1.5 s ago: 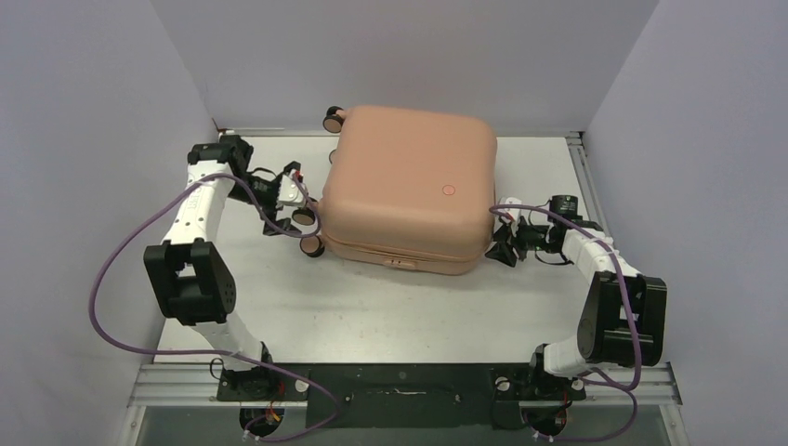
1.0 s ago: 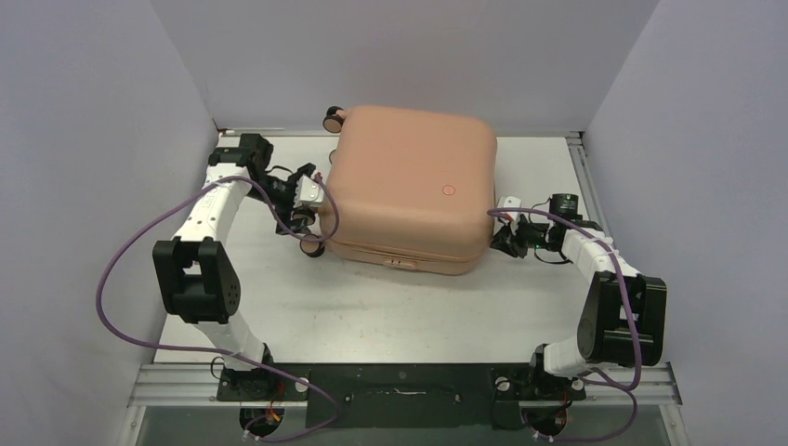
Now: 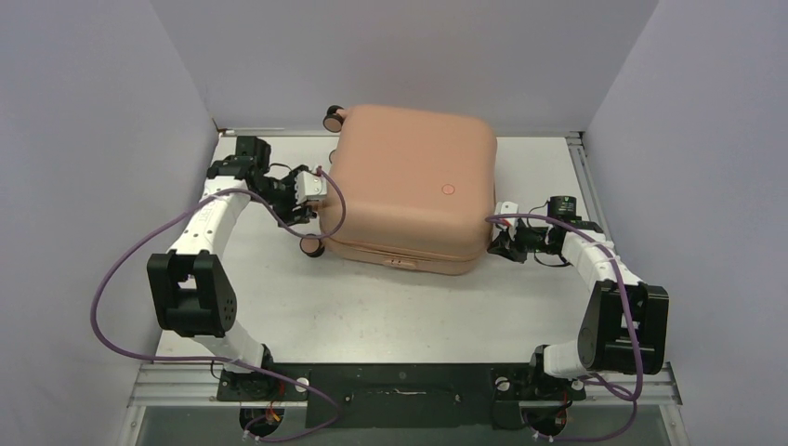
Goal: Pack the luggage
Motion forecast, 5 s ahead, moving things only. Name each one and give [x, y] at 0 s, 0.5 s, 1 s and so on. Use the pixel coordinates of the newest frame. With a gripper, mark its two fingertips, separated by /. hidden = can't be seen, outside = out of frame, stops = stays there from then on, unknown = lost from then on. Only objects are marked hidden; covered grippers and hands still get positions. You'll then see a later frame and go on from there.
robot's left gripper: [307, 199]/[309, 218] [304, 198]/[306, 214] [302, 193]/[306, 211] [303, 197]/[307, 214] [298, 196]/[308, 214] [299, 203]/[300, 205] [296, 199]/[300, 203] [310, 190]/[310, 190] [327, 192]/[343, 223] [332, 202]/[346, 234] [354, 205]/[368, 235]
robot's right gripper: [488, 248]/[488, 248] [487, 254]/[490, 242] [490, 244]/[497, 226] [488, 242]/[488, 241] [493, 246]/[493, 245] [491, 257]/[491, 256] [488, 260]/[488, 260] [466, 279]/[466, 279] [467, 277]/[467, 277] [470, 273]/[470, 273] [492, 258]/[492, 258]

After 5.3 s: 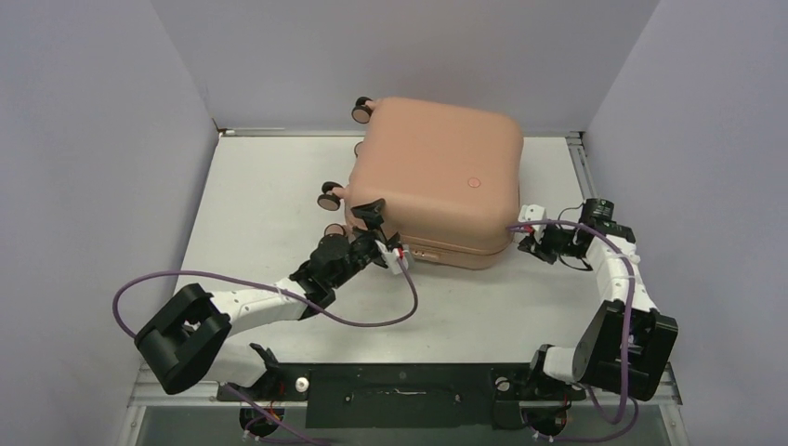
pink hard-shell suitcase: [435, 182] [442, 179] [444, 179] [445, 179] [445, 180] [445, 183] [446, 185] [446, 191] [446, 191] [449, 180] [452, 182]
robot's left gripper: [383, 203]/[397, 234] [387, 196]/[404, 225] [341, 175]/[366, 201] [286, 102]/[318, 118] [304, 161]/[328, 162] [342, 188]/[357, 184] [348, 191]/[348, 191] [344, 192]/[344, 192] [344, 193]/[344, 193] [363, 199]/[363, 199] [364, 202]/[364, 202]
robot's right gripper: [519, 245]/[520, 245] [505, 255]/[505, 254] [504, 257]/[504, 257] [505, 256]/[505, 256] [504, 257]/[504, 257] [503, 259]/[503, 259] [502, 264]/[501, 264] [490, 278]/[490, 278] [492, 278]/[492, 277] [520, 246]/[520, 246] [513, 265]/[513, 265]

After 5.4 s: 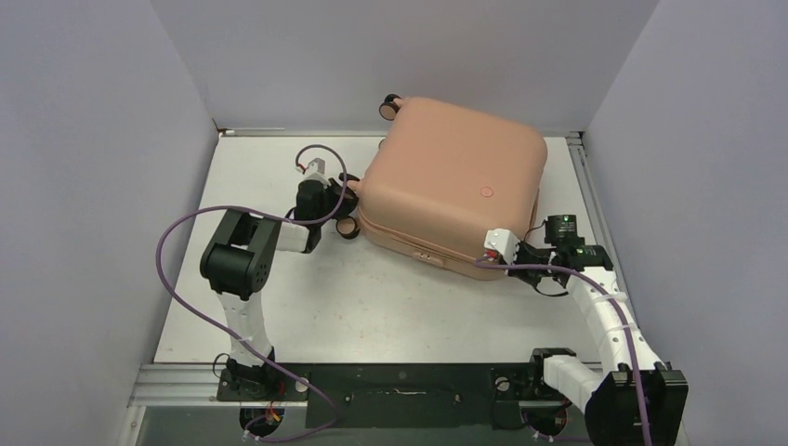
pink hard-shell suitcase: [453, 187] [467, 178] [478, 180] [480, 179] [492, 173] stops
robot's left gripper: [361, 199]/[361, 199] [392, 218]/[392, 218] [395, 218]/[395, 218] [397, 217]/[397, 217] [417, 228]/[417, 228] [434, 240]/[434, 240] [396, 208]/[400, 206] [373, 86]/[381, 106] [381, 113]/[392, 131] [378, 150]/[386, 174] [394, 176]/[400, 201]
robot's right gripper: [506, 269]/[506, 269] [548, 242]/[548, 241] [542, 255]/[542, 254] [543, 251]/[543, 251] [550, 234]/[550, 234] [483, 252]/[485, 249] [520, 210]/[541, 195] [559, 184]/[592, 175] [568, 188]/[602, 182] stops

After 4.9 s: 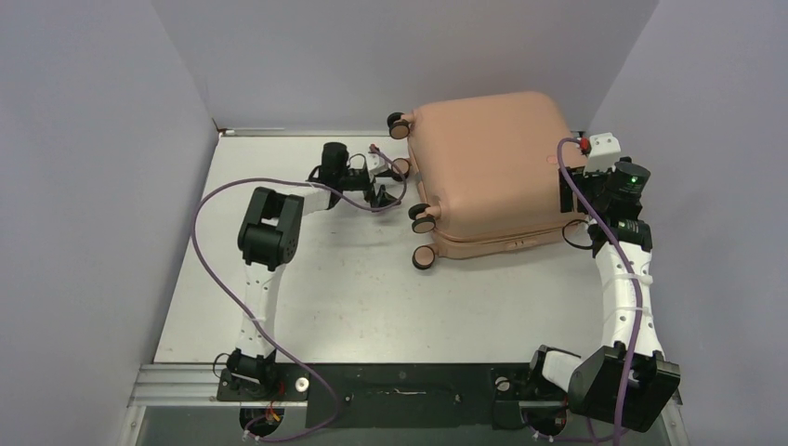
pink hard-shell suitcase: [496, 175] [496, 175] [496, 175] [496, 175] [496, 175] [496, 175] [483, 173] [456, 171] [437, 170] stops
robot's left gripper: [394, 176]/[400, 201] [388, 143]/[398, 171] [383, 89]/[394, 119] [397, 116]/[403, 142] [401, 118]/[406, 136] [403, 118]/[407, 130] [384, 128]/[387, 137] [351, 129]/[354, 137] [337, 130]/[340, 138] stops
robot's right gripper: [570, 190]/[604, 185] [570, 191]/[603, 186] [570, 192]/[603, 187] [569, 193]/[602, 188] [566, 194]/[599, 188] [570, 193]/[604, 188] [596, 186]/[634, 186] [572, 185]/[604, 178] [529, 221]/[551, 205] [517, 217]/[525, 210] [527, 205]/[531, 202]

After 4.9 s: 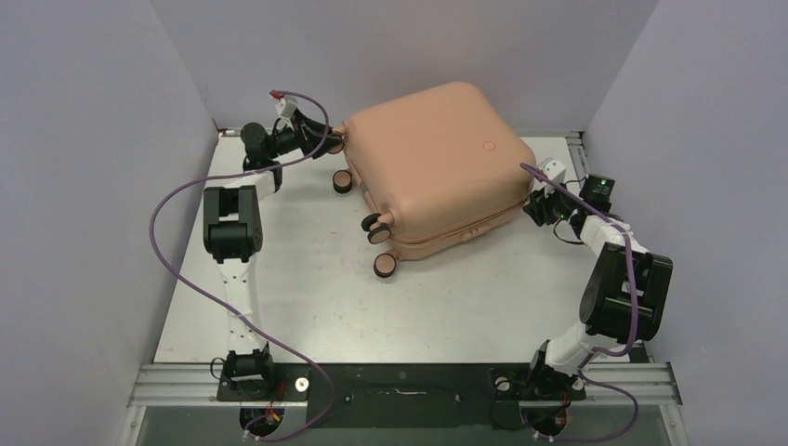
robot's left gripper: [335, 132]/[339, 139] [333, 134]/[338, 140] [333, 134]/[338, 141] [333, 135]/[338, 142] [333, 136]/[338, 142] [331, 137]/[337, 143] [332, 138]/[341, 143] [334, 136]/[344, 142] [339, 138]/[349, 140] [338, 141]/[349, 143] [344, 146]/[356, 148]
robot's right gripper: [525, 206]/[533, 200] [522, 216]/[522, 215] [529, 209]/[542, 192] [518, 208]/[526, 192] [521, 204]/[522, 202] [523, 215]/[524, 214] [521, 215]/[522, 214] [522, 220]/[522, 219] [523, 214]/[524, 213] [521, 221]/[521, 221] [489, 241]/[489, 241]

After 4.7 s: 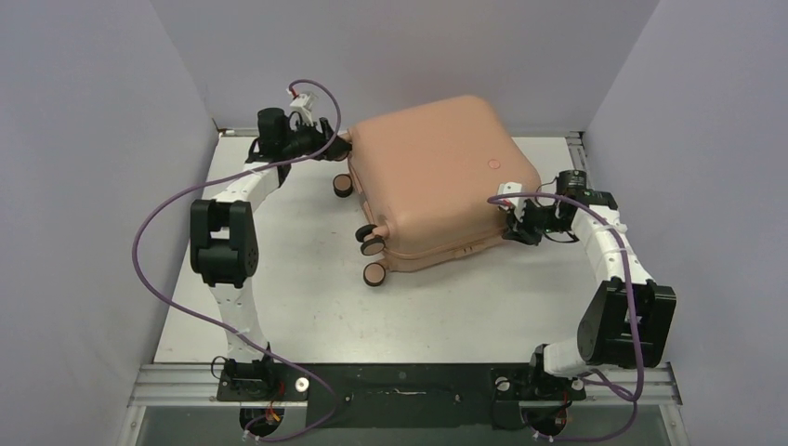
pink hard-shell suitcase: [440, 182] [447, 184] [447, 180] [438, 169] [440, 171] [441, 172] [444, 168] [450, 163] [473, 171] stops
robot's left gripper: [339, 144]/[351, 147] [347, 146]/[359, 148] [341, 150]/[354, 153] [335, 172]/[348, 176] [338, 178]/[350, 179] [340, 178]/[352, 179] [347, 188]/[360, 190] [374, 205]/[387, 205] [403, 217]/[413, 215] [403, 215]/[413, 212] [396, 208]/[407, 206]
robot's right gripper: [503, 235]/[503, 235] [470, 246]/[471, 246] [461, 245]/[461, 245] [501, 210]/[501, 209] [478, 241]/[478, 240] [458, 252]/[458, 252] [478, 243]/[478, 243] [512, 223]/[513, 223] [530, 242]/[530, 242] stops

